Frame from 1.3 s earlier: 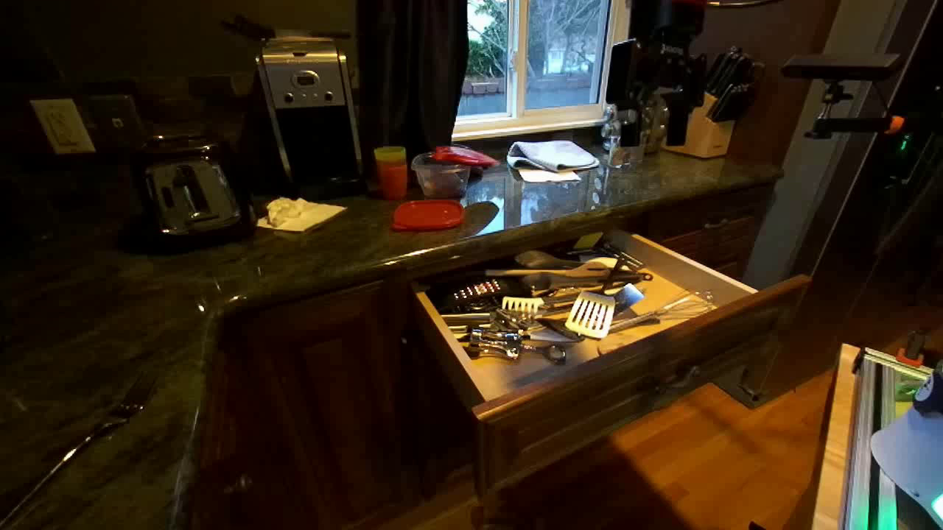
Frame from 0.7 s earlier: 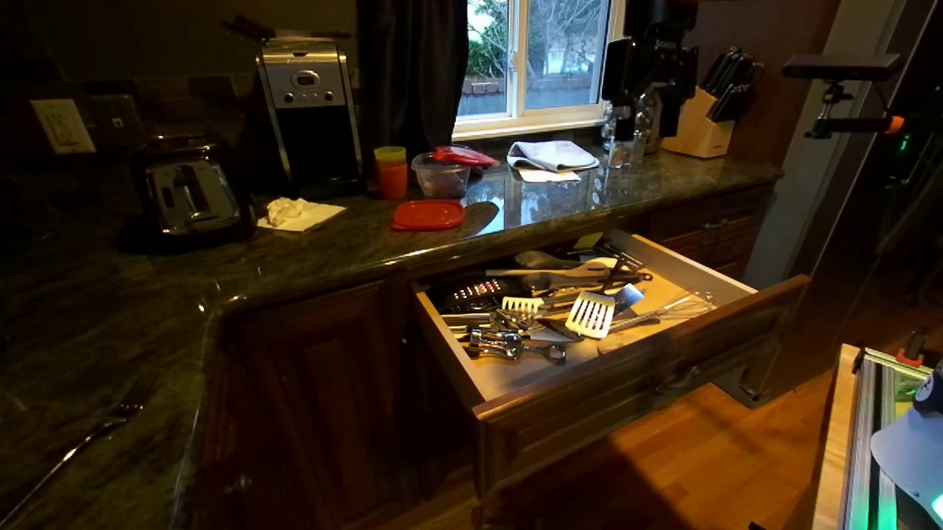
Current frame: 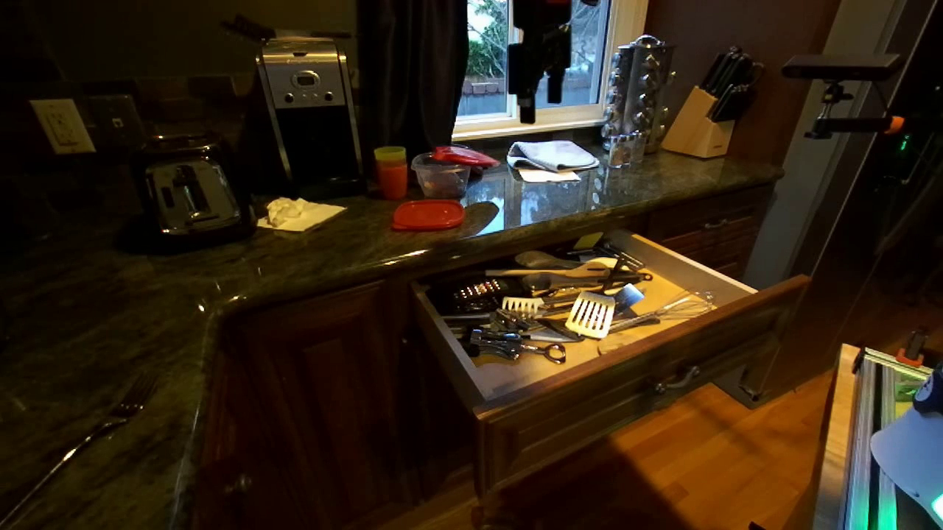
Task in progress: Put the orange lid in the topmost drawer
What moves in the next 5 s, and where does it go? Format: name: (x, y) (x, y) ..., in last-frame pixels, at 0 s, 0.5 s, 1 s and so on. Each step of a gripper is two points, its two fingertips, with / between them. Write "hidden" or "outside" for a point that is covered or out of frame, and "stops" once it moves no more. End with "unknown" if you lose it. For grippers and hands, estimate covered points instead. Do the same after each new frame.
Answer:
red-orange plastic lid: (427, 215) (427, 215) (427, 215) (427, 215) (427, 215) (427, 215) (427, 213) (425, 216) (422, 221) (428, 233) (460, 258)
gripper: (553, 103)/(529, 122) (463, 130)/(451, 150) (441, 158)/(436, 176) (438, 168)/(434, 186) (432, 199)/(431, 218) (428, 212)/(428, 230) (432, 228)/(433, 238) (430, 230)/(431, 232) (424, 227)/(424, 229) (424, 234)/(423, 235) (440, 266)/(438, 267)

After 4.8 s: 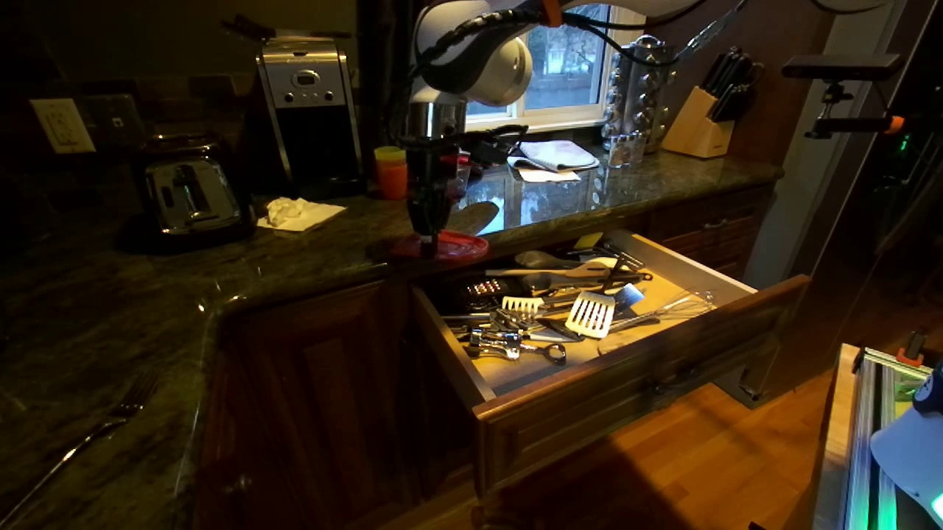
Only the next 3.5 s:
red-orange plastic lid: (439, 247) (492, 275) (554, 292) (562, 279) (553, 284) (539, 294) (524, 303) (514, 309)
gripper: (431, 256)/(429, 256) (471, 279)/(468, 280) (535, 301)/(532, 302) (536, 281)/(534, 282) (527, 285)/(524, 286) (509, 293)/(507, 295) (499, 300)/(489, 306) (499, 258)/(479, 272)

